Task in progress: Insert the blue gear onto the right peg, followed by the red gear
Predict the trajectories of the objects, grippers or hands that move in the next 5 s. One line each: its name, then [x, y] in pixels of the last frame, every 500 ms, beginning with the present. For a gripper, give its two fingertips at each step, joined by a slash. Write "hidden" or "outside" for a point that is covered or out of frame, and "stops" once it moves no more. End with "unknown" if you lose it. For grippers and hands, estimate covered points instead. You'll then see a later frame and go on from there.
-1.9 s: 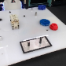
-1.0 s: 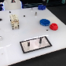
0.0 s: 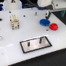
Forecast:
blue gear: [45, 22] [45, 22] [45, 22] [45, 22] [45, 22] [45, 22] [47, 22] [47, 22] [49, 19] [49, 19] [48, 22]
gripper: [41, 22]/[57, 19] [38, 28]/[53, 25] [36, 26]/[51, 24] [34, 25]/[48, 22] [33, 27]/[48, 24] [33, 28]/[48, 25] [35, 28]/[46, 25] [37, 27]/[46, 25] [38, 22]/[49, 20] [35, 23]/[47, 21] [32, 27]/[45, 25]

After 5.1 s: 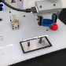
blue gear: [48, 23] [47, 29] [44, 35] [43, 38] [42, 37] [42, 37] [42, 38] [43, 36] [42, 36] [41, 37] [42, 37]
gripper: [31, 29]/[45, 26] [29, 37]/[43, 34] [26, 44]/[41, 41] [25, 46]/[39, 43] [24, 46]/[39, 43] [24, 46]/[38, 43] [24, 46]/[38, 43] [24, 45]/[39, 42] [24, 44]/[39, 41] [23, 45]/[38, 43] [24, 45]/[39, 42]

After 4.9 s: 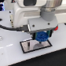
blue gear: [42, 37] [42, 37] [42, 39] [41, 42] [41, 42] stops
gripper: [24, 45]/[39, 42] [24, 46]/[39, 43] [24, 48]/[38, 45] [24, 51]/[38, 48] [23, 51]/[42, 47] [23, 42]/[44, 38] [27, 33]/[46, 29] [30, 26]/[47, 22] [32, 28]/[49, 24] [36, 28]/[52, 24] [37, 28]/[53, 25]

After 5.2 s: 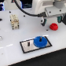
red gear: [54, 27] [54, 27] [54, 27] [54, 27] [54, 26] [56, 24] [56, 20] [53, 21] [51, 25] [48, 32] [45, 36]
gripper: [37, 29]/[54, 26] [41, 32]/[57, 28] [41, 33]/[56, 29] [41, 33]/[56, 30] [45, 32]/[52, 31] [47, 28]/[54, 27] [44, 25]/[52, 23] [39, 25]/[48, 23] [34, 32]/[45, 30] [32, 41]/[43, 39] [29, 44]/[39, 42]

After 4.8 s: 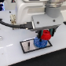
red gear: [46, 35] [44, 37] [44, 38] [44, 37] [44, 35] [44, 33] [43, 35] [42, 38] [42, 37] [41, 36] [41, 36]
gripper: [29, 43]/[40, 41] [28, 45]/[38, 43] [28, 46]/[38, 44] [28, 45]/[38, 43] [28, 43]/[39, 41] [28, 40]/[39, 38] [26, 44]/[37, 42] [26, 46]/[36, 44] [26, 45]/[36, 43] [25, 43]/[36, 41] [25, 44]/[36, 42]

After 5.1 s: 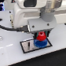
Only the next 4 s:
red gear: [41, 36] [43, 37] [43, 36] [43, 35] [43, 34] [42, 37] [42, 38] [41, 39] [41, 40]
gripper: [25, 44]/[36, 42] [27, 45]/[37, 43] [27, 46]/[37, 44] [27, 45]/[37, 43] [27, 42]/[37, 40] [26, 44]/[37, 42] [26, 47]/[36, 45] [26, 49]/[36, 47] [22, 49]/[41, 45]

